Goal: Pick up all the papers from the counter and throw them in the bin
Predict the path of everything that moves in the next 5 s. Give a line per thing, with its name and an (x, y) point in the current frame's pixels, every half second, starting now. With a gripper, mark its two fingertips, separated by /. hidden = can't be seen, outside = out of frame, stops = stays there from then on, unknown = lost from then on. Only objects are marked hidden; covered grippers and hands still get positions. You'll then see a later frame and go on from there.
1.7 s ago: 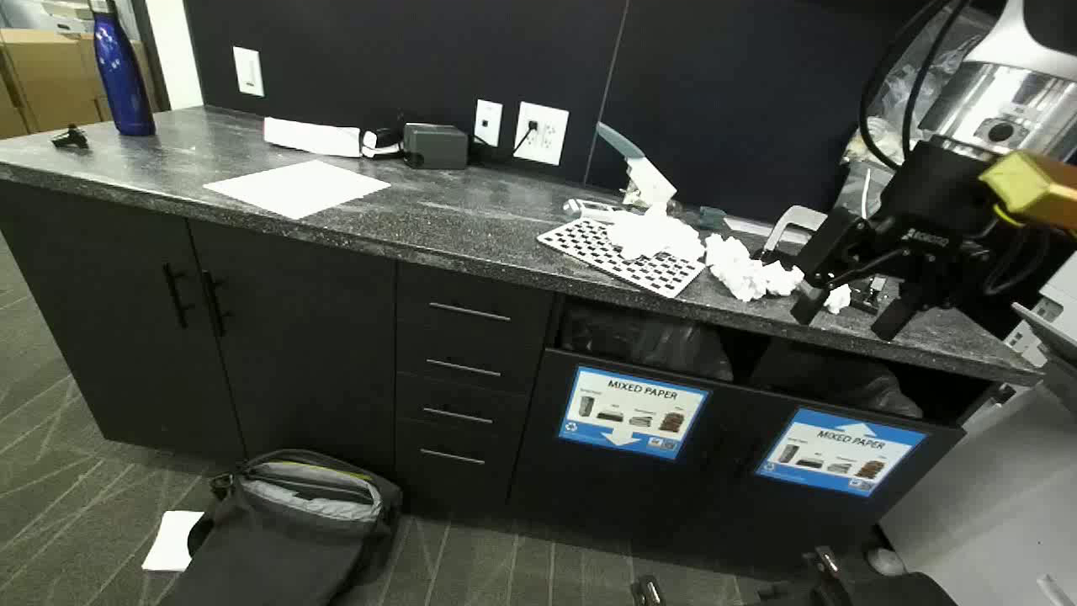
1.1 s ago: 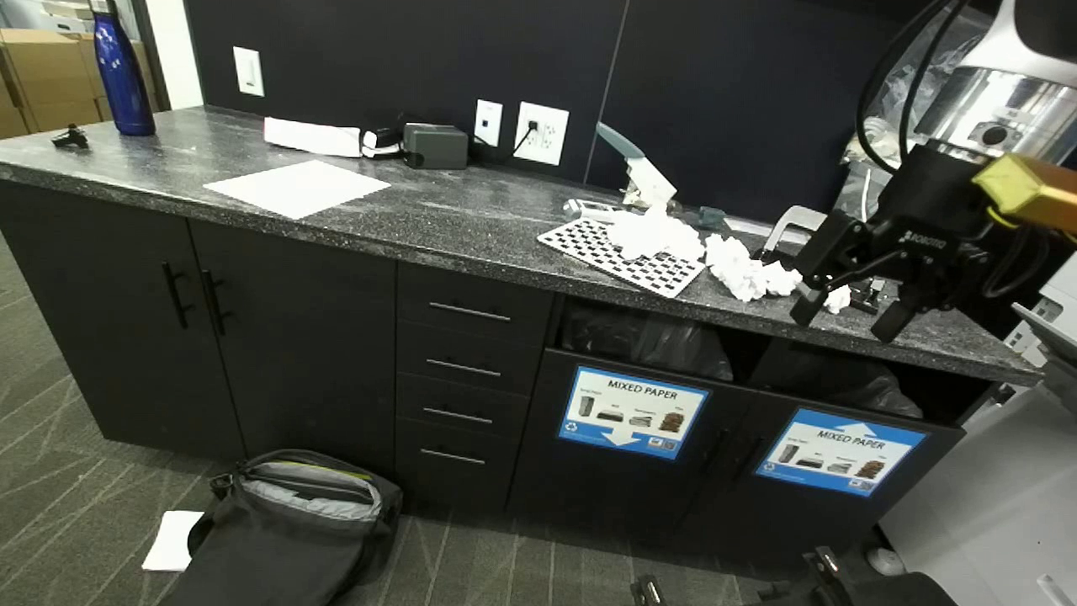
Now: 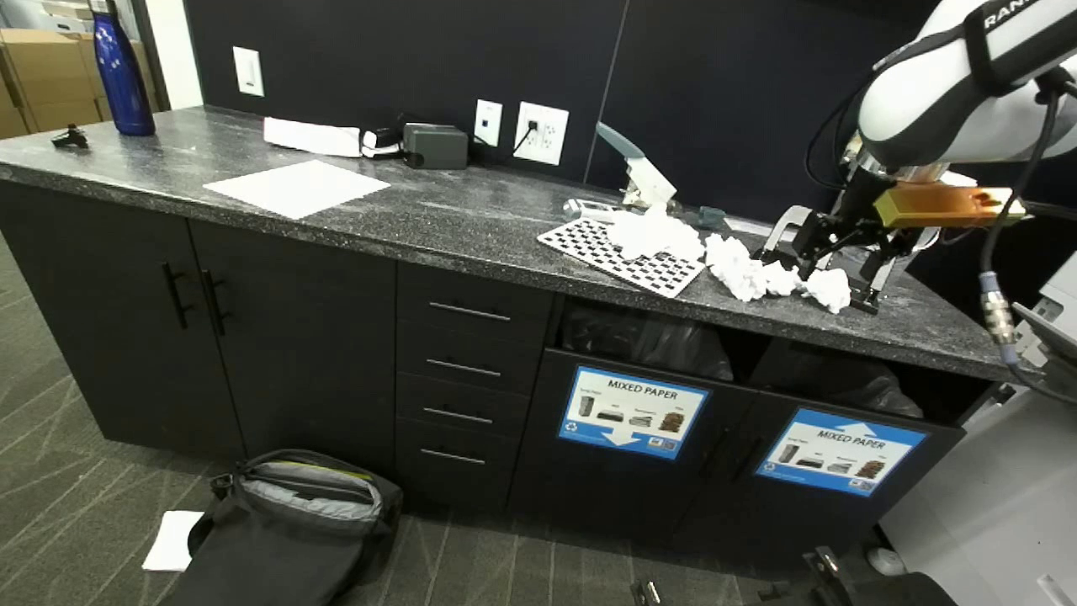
crumpled white paper: (825, 290) (825, 290) (825, 290) (823, 289) (821, 287) (819, 285) (819, 283) (821, 284) (819, 284) (826, 296) (808, 338)
gripper: (862, 275)/(804, 277) (875, 273)/(823, 274) (860, 288)/(817, 287) (855, 288)/(813, 289) (845, 293)/(825, 293) (837, 283)/(829, 283) (842, 280)/(811, 280) (838, 283)/(796, 284) (826, 290)/(804, 290) (833, 305)/(826, 305) (824, 343)/(817, 343)

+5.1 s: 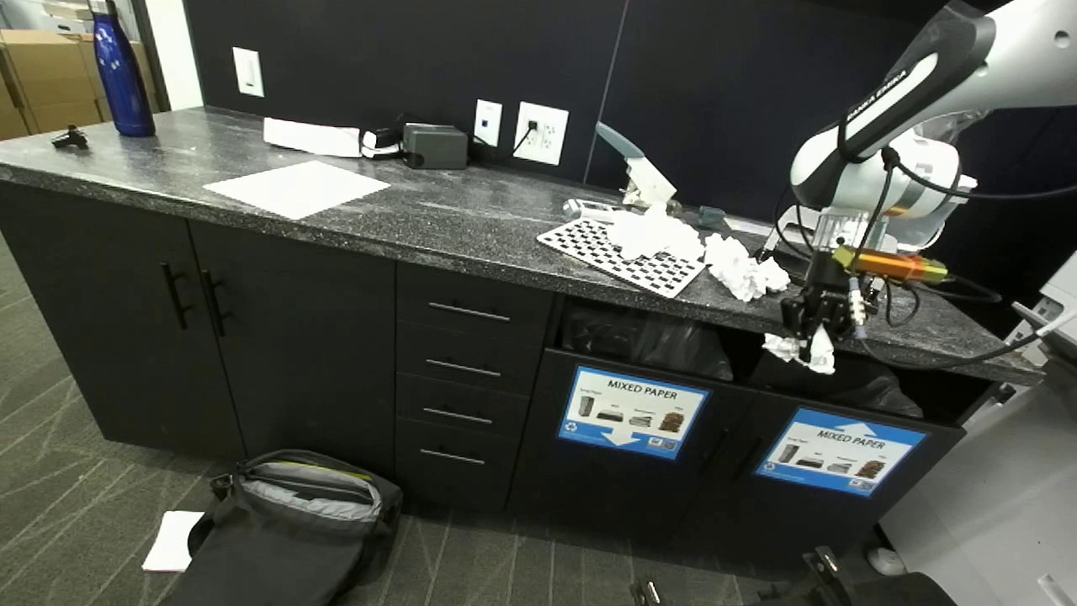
crumpled white paper: (801, 350) (739, 379) (702, 376) (676, 356) (658, 340) (657, 335) hidden hidden hidden hidden hidden
gripper: (813, 362)/(806, 361) (747, 403)/(740, 402) (686, 394)/(681, 393) (662, 385)/(657, 384) (657, 348)/(652, 347) (663, 348)/(646, 342) (672, 339)/(637, 328) (673, 358)/(636, 347) (674, 354)/(634, 342) (707, 353)/(660, 339) (803, 254)/(751, 239)

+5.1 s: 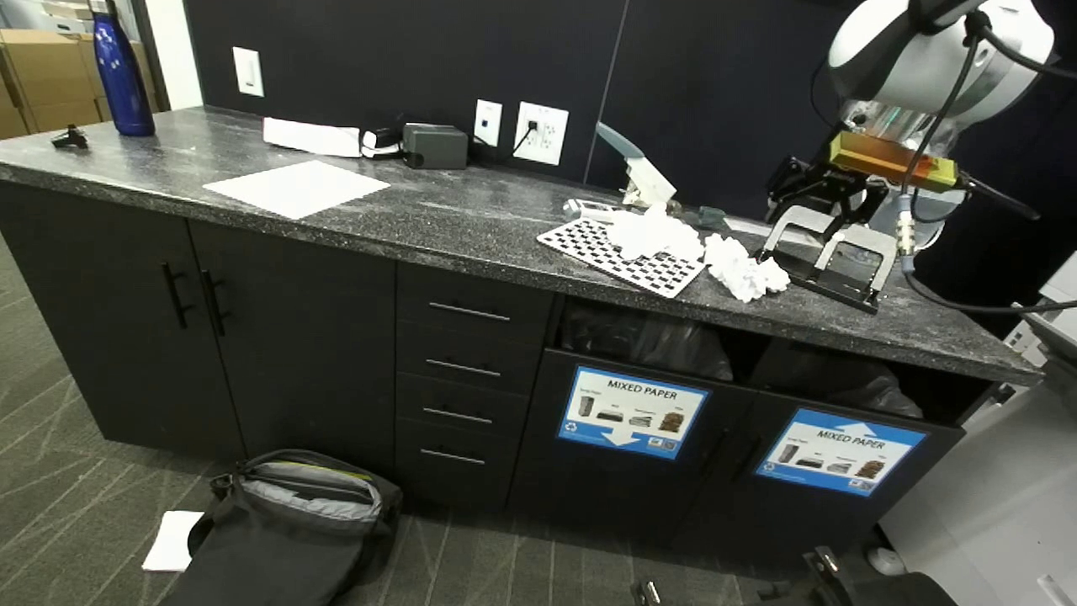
crumpled white paper: (739, 276) (739, 276) (739, 276) (739, 276) (738, 295) (737, 319) (735, 343) (713, 392) (691, 441) (679, 410) (668, 366)
gripper: (825, 236)/(771, 222) (799, 272)/(751, 260) (775, 281)/(731, 272) (762, 286)/(723, 280) (751, 292)/(737, 290) (760, 315)/(754, 314) (747, 360)/(741, 358) (750, 434)/(743, 432) (706, 463)/(700, 463) (667, 432)/(662, 432) (654, 371)/(649, 371)

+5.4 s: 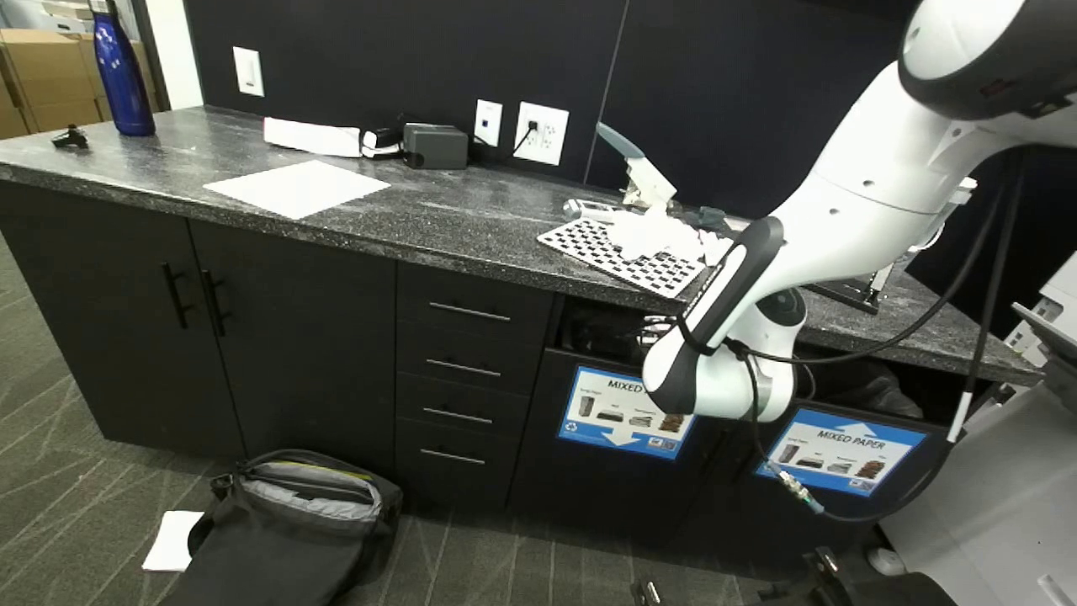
gripper: (654, 355)/(649, 355) (650, 338)/(645, 337) (647, 330)/(642, 329) (656, 331)/(635, 326) (668, 337)/(631, 328) (689, 346)/(648, 338) (716, 358)/(670, 350) (772, 316)/(720, 306) (796, 217)/(745, 204) (803, 265)/(754, 254) (813, 270)/(766, 261)

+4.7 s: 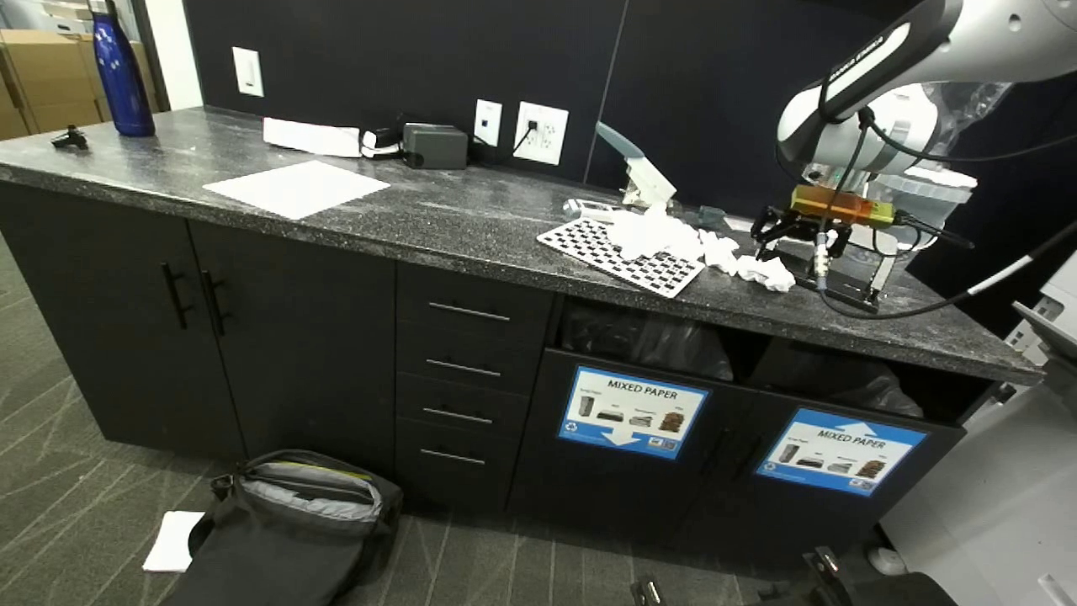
crumpled white paper: (766, 274) (766, 274) (766, 274) (767, 274) (770, 275) (774, 282) (771, 315) (727, 370) (698, 371) (676, 357) (653, 344)
gripper: (807, 270)/(760, 260) (809, 273)/(764, 265) (799, 277)/(756, 269) (790, 285)/(752, 279) (776, 282)/(761, 280) (780, 293)/(777, 293) (786, 326)/(783, 326) (747, 387)/(743, 387) (686, 400)/(683, 400) (659, 379)/(656, 379) (657, 366)/(653, 366)

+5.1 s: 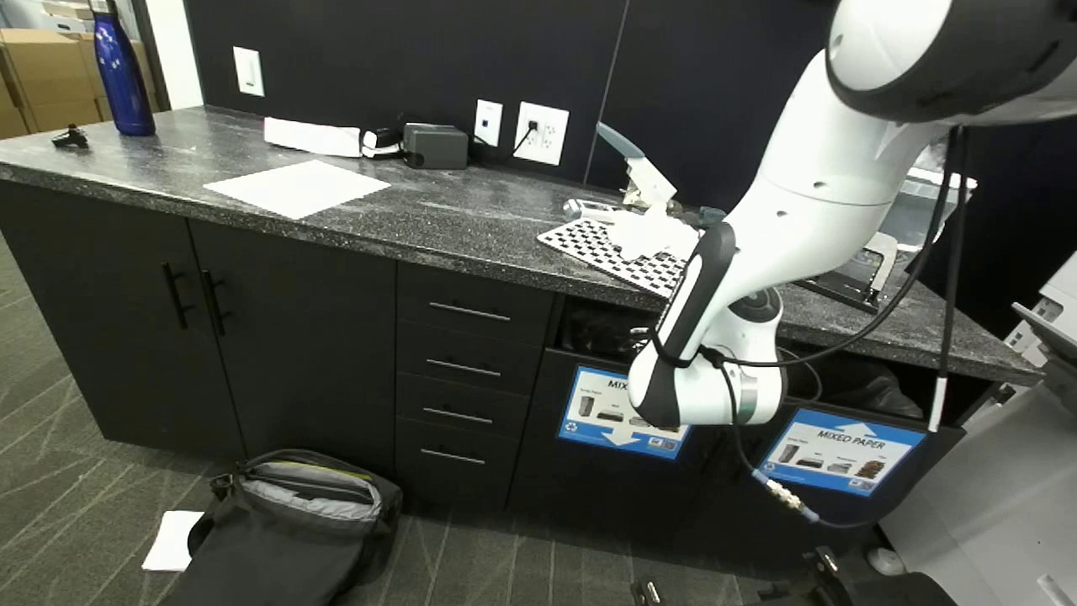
gripper: (655, 368)/(652, 368) (640, 350)/(637, 350) (643, 349)/(635, 348) (656, 361)/(625, 357) (675, 371)/(632, 368) (700, 344)/(652, 345) (671, 271)/(620, 262) (654, 236)/(609, 224) (655, 240)/(615, 232) (650, 248)/(620, 244) (639, 246)/(632, 245)

